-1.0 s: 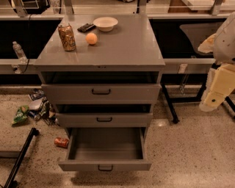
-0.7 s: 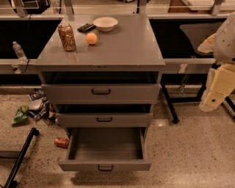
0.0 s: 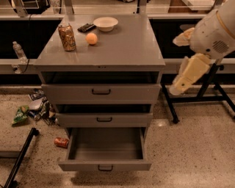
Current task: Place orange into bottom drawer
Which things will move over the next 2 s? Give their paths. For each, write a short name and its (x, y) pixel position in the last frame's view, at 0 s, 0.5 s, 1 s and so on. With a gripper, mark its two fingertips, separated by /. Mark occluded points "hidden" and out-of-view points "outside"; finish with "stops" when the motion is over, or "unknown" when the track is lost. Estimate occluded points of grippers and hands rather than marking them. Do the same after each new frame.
robot gripper: (173, 91)/(175, 41) (144, 73)/(150, 29) (132, 65)/(141, 24) (115, 64)/(124, 25) (98, 62)/(107, 26)

